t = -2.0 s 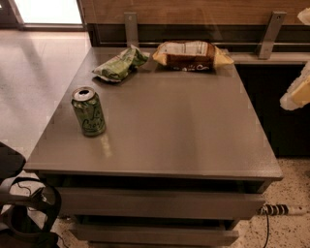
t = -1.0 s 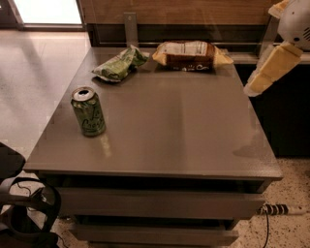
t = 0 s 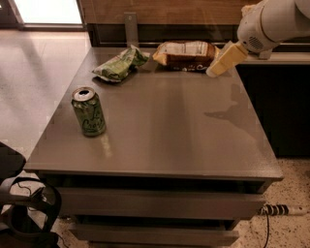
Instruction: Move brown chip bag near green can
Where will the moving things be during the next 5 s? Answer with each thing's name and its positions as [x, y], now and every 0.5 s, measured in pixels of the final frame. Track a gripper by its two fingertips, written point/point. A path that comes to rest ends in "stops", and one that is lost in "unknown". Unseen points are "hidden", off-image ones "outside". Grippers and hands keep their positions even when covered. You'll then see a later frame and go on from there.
robot gripper: [209, 73]/[243, 10] [204, 68]/[238, 13] [199, 67]/[232, 18] [192, 67]/[224, 23] [187, 66]/[216, 26] [186, 69]/[211, 31] [184, 71]/[207, 35] [182, 72]/[202, 41] [183, 68]/[196, 47] [183, 65]/[189, 53] [183, 64]/[189, 54]

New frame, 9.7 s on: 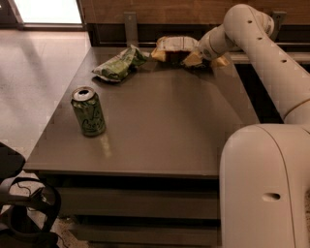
brown chip bag: [187, 53] [187, 53] [187, 53] [187, 53] [187, 53] [186, 51] [190, 45] [196, 35] [207, 27] [220, 22] [233, 16]
robot gripper: [183, 64]/[189, 54] [183, 64]/[189, 54] [183, 64]/[189, 54] [183, 64]/[189, 54] [183, 64]/[189, 54] [184, 58]/[189, 48] [188, 51]/[193, 41] [195, 42]/[199, 31] [206, 34]/[209, 23] [218, 29]/[220, 17] [231, 23]/[231, 11]

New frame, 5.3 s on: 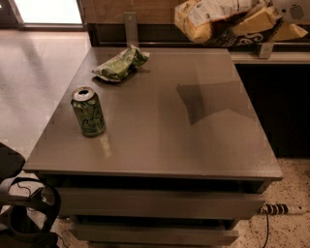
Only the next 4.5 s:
brown chip bag: [234, 21] [227, 33] [217, 48] [203, 72] [190, 97] [176, 118] [162, 128] [153, 131] [151, 127] [148, 123]
robot gripper: [232, 31]/[232, 17] [226, 45]/[224, 30] [216, 60]/[213, 44] [203, 83]/[199, 65] [193, 108]/[189, 90] [183, 126]/[177, 109] [170, 134]/[164, 117] [163, 136]/[155, 119] [161, 131]/[155, 114] [159, 125]/[153, 108]

